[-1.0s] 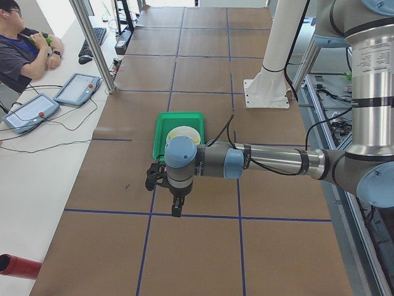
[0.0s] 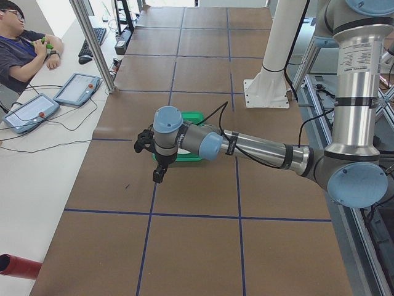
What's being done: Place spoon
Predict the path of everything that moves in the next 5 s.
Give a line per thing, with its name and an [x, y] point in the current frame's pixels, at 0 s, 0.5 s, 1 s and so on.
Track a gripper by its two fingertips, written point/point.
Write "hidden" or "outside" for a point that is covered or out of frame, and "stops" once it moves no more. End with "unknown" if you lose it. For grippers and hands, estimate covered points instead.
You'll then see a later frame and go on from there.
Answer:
yellow plastic spoon: hidden hidden [184, 138] [184, 138] [184, 138] [184, 138] [184, 138] [183, 137] [182, 135] [178, 128] [179, 126]
gripper: [156, 183]/[159, 181] [164, 162]/[166, 160] [170, 147]/[171, 144] [173, 145]/[175, 142] [176, 143]/[178, 140] [179, 141]/[180, 138] [180, 141]/[181, 138] [180, 139]/[181, 137] [180, 138]/[180, 136] [178, 130]/[178, 128] [179, 128]/[180, 125]

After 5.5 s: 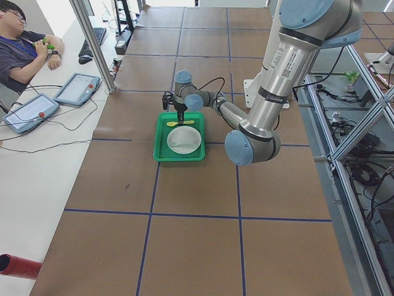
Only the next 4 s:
gripper: [180, 125]/[181, 123] [173, 124]/[174, 122] [166, 123]/[167, 121] [164, 151]/[165, 149] [163, 194]/[165, 191] [168, 204]/[170, 201] [173, 212]/[175, 208] [177, 217]/[178, 213] [177, 217]/[178, 213]

